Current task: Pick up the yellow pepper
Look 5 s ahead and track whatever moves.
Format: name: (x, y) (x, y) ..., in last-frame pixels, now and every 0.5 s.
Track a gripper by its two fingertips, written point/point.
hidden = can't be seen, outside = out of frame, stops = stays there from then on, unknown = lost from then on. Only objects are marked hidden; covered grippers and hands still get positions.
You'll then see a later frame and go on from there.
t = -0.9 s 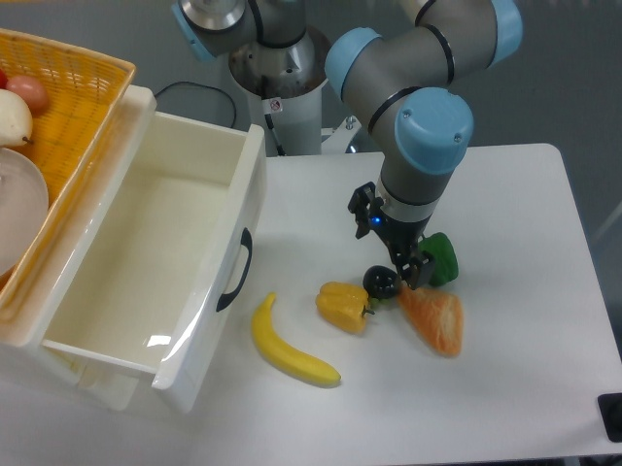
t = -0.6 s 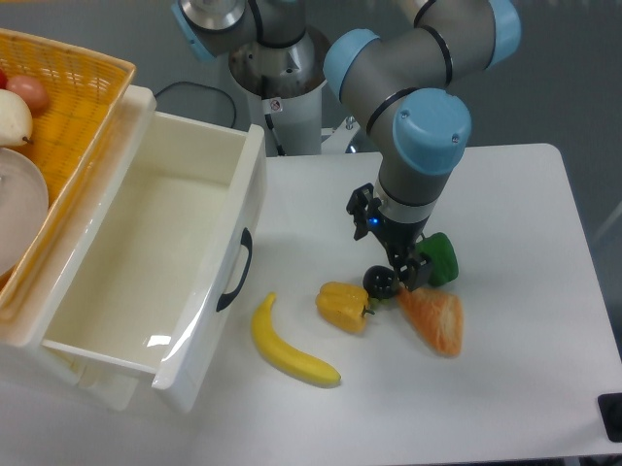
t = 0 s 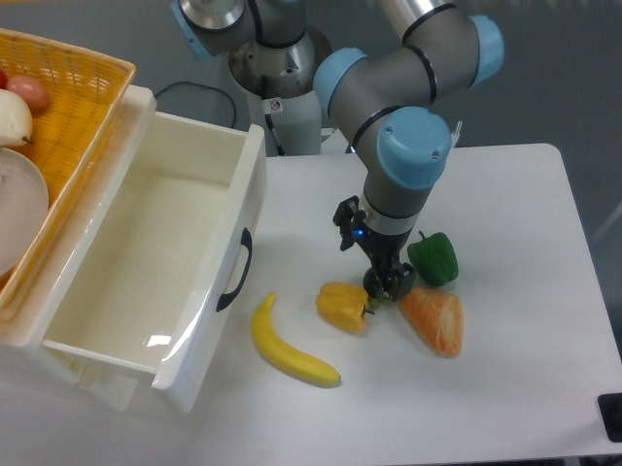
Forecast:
gripper: (379, 292)/(344, 249) (376, 301)/(343, 258) (362, 317)/(347, 268) (356, 324)/(344, 276) (352, 328)/(341, 282) (351, 332)/(341, 285) (348, 334)/(339, 287) (351, 334)/(341, 288) (349, 333)/(340, 287) (354, 334)/(344, 287) (354, 337)/(348, 290)

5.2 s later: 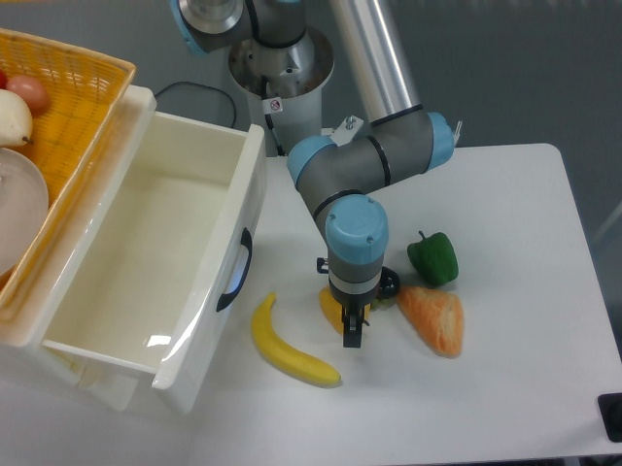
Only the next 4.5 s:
yellow bell pepper: (344, 310) (344, 310) (344, 310) (344, 310) (344, 310) (343, 311) (342, 308) (341, 302) (342, 282) (344, 264)
gripper: (351, 341)/(350, 293) (356, 336)/(361, 288) (339, 340)/(349, 293) (347, 341)/(358, 294) (344, 338)/(356, 291) (341, 336)/(353, 290) (346, 328)/(350, 304) (353, 327)/(354, 304) (359, 295)/(356, 272) (362, 273)/(356, 249)

